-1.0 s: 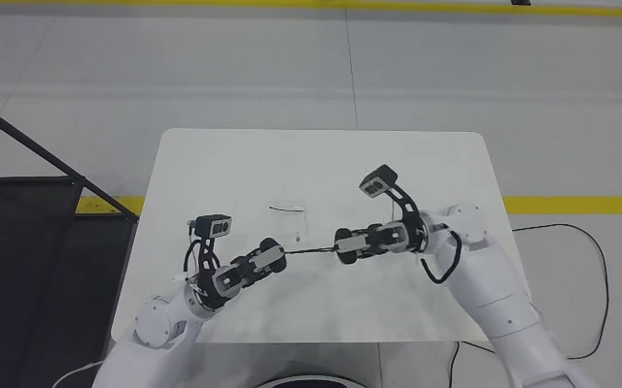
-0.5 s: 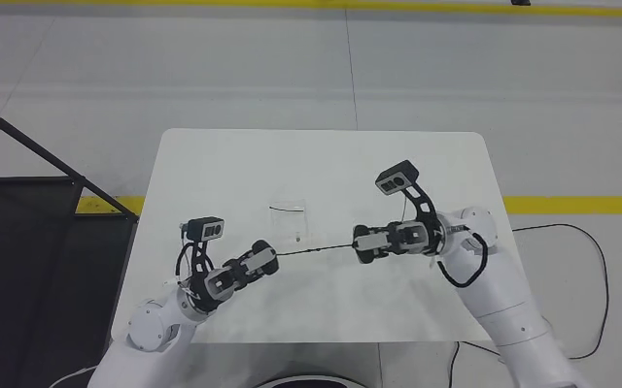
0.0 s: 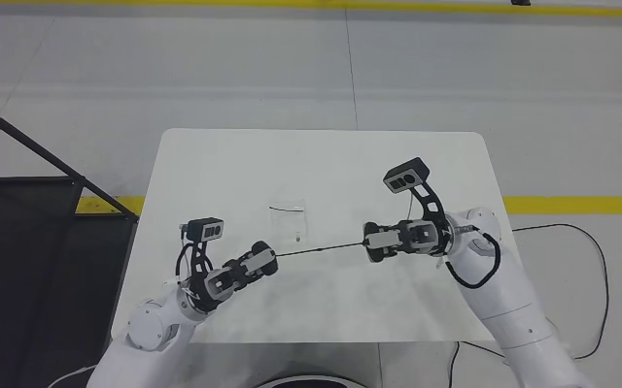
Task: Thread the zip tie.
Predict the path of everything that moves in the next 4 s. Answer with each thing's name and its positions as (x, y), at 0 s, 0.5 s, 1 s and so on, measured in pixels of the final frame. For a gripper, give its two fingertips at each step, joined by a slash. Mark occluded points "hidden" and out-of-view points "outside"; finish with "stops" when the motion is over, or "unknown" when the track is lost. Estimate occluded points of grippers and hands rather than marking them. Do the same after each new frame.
black zip tie: (320, 249) (311, 247) (302, 245) (302, 231) (308, 209) (304, 213) (297, 216) (292, 215) (291, 215)
robot's left gripper: (275, 250)/(274, 250) (275, 246)/(269, 249) (238, 236)/(199, 252) (215, 242)/(170, 260) stops
robot's right gripper: (365, 241)/(364, 241) (355, 253)/(355, 253) (325, 265)/(325, 265) (311, 230)/(312, 230) (319, 215)/(319, 214) (308, 237)/(308, 237) (299, 235)/(300, 234) (292, 240)/(300, 232) (284, 248)/(304, 228)

